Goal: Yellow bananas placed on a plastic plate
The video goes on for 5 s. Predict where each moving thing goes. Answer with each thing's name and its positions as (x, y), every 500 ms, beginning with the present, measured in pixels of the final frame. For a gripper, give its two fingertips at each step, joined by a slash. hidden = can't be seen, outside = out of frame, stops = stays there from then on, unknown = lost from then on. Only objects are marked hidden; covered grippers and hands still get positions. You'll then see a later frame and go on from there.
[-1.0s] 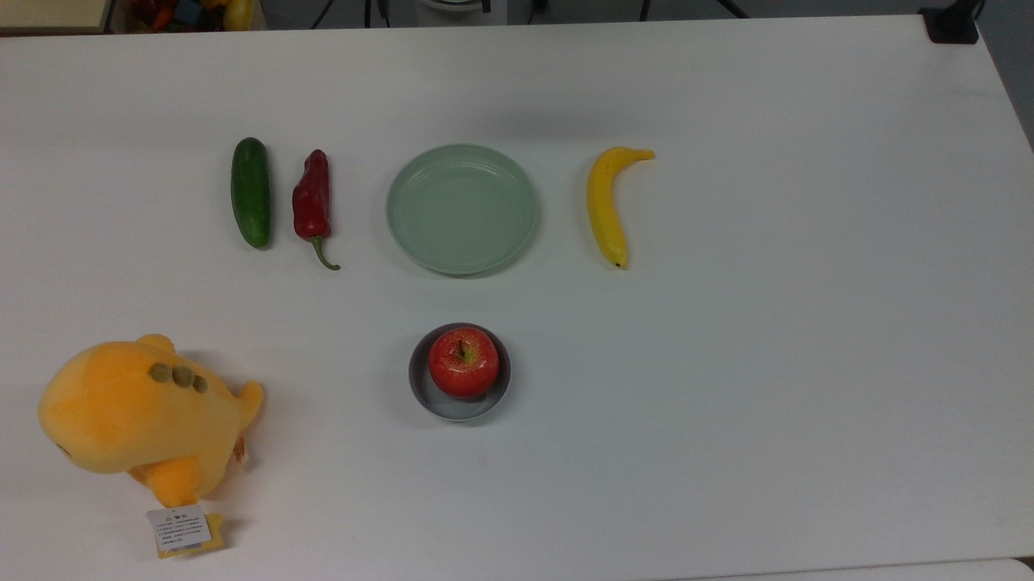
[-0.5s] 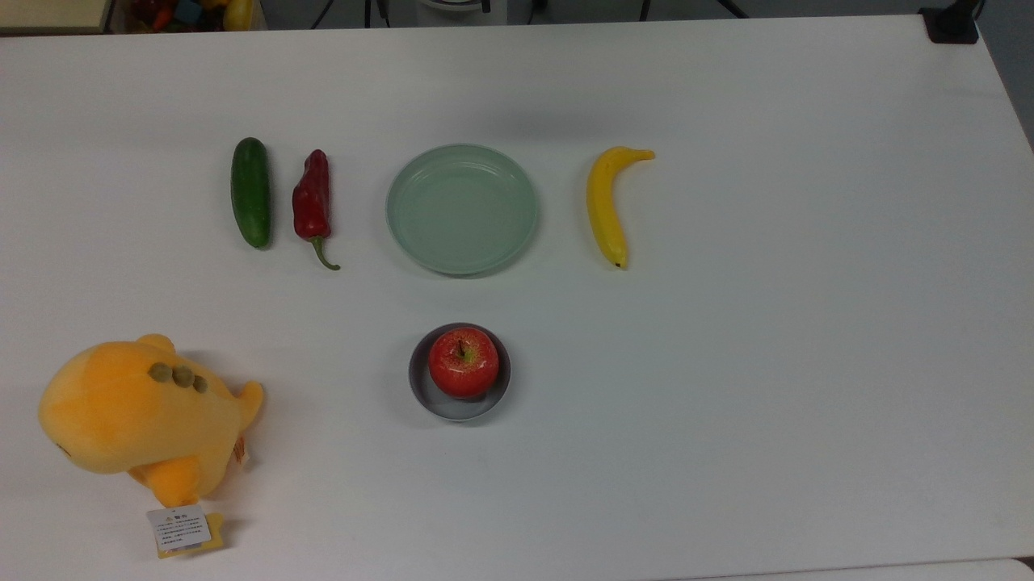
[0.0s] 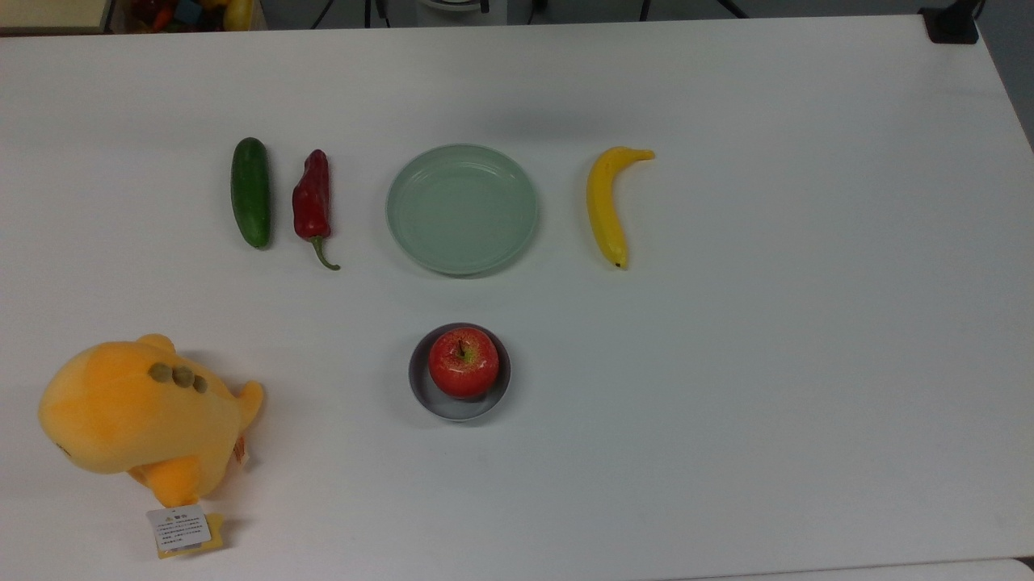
yellow banana: (609, 200) (609, 200) (609, 200) (609, 200) (609, 200) (609, 200) (609, 200) (609, 200) (612, 197) (620, 191) (608, 168)
gripper: (386, 11)/(478, 6) (377, 15)/(468, 7) (431, 30)/(515, 13) (539, 20)/(618, 6) (568, 87)/(642, 74) (581, 151)/(651, 142) (570, 186)/(636, 180) (569, 195)/(630, 189) (591, 198)/(612, 196) (598, 197)/(620, 195) (584, 172)/(608, 170)

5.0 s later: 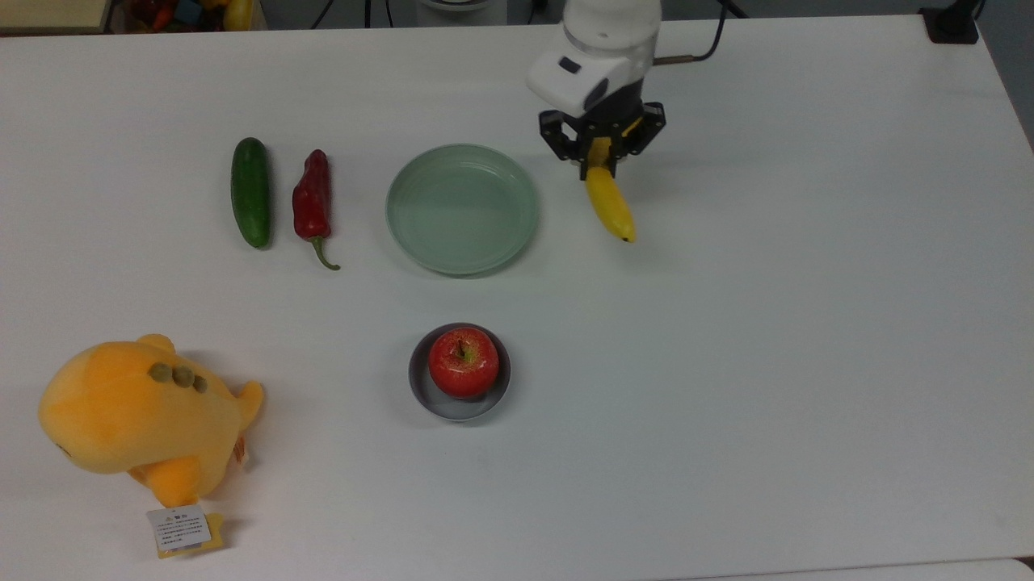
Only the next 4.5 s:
yellow banana: (609, 168) (516, 160) (480, 171) (461, 188) (455, 204) stops
gripper: (585, 172)/(608, 170) (497, 164)/(521, 161) (453, 172)/(477, 170) (438, 189)/(461, 187) (434, 209)/(455, 208) (413, 202)/(474, 198) (403, 147)/(478, 150) (382, 46)/(468, 55) outside outside

